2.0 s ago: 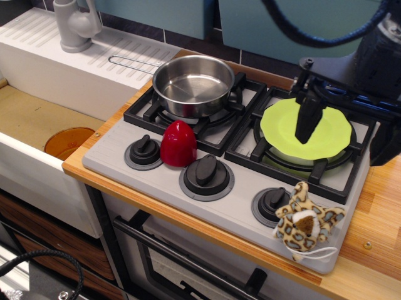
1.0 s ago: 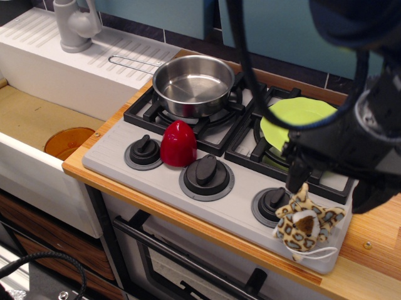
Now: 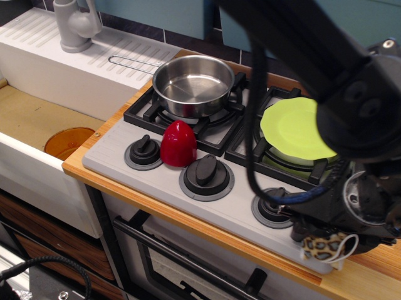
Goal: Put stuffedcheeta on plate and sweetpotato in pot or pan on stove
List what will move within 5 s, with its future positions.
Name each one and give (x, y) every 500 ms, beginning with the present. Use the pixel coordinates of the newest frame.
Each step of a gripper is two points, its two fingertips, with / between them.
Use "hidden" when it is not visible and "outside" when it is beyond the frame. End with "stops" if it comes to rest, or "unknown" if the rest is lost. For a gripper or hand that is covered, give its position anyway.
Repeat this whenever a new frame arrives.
stuffed cheetah toy: (324, 241) (344, 182) (335, 62) (303, 58) (318, 106) (335, 125) stops
black robot gripper: (297, 240)/(351, 254) (314, 187)/(362, 199) (308, 65)/(354, 79) (280, 62)/(320, 75) (298, 95)/(350, 115) (293, 97)/(348, 119) (258, 63)/(314, 88) (248, 58)/(303, 83) (233, 62)/(286, 88) (200, 71)/(251, 98) (172, 81)/(223, 107)

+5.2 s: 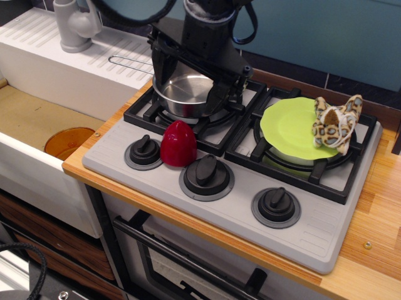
red toy sweet potato: (179, 145) (179, 145) (179, 145) (179, 145) (178, 145) (173, 143) (171, 109) (183, 41) (203, 31) (204, 44) (186, 86)
black robot gripper: (160, 85)/(211, 111) (157, 104)/(207, 127) (154, 123)/(203, 143) (154, 135)/(201, 154) (156, 141)/(200, 157) (154, 139)/(195, 155) (152, 105)/(193, 124) (161, 39)/(204, 60) (184, 29)/(224, 49) (188, 34)/(227, 54) (185, 34)/(227, 56)

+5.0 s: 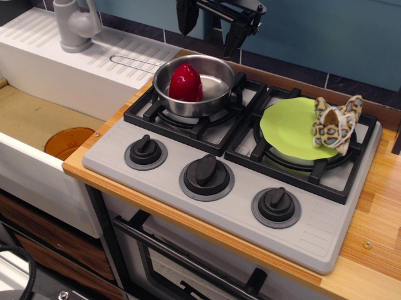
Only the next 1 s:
black robot gripper: (185, 34)/(227, 56) (190, 36)/(236, 60) (229, 50)/(282, 76)

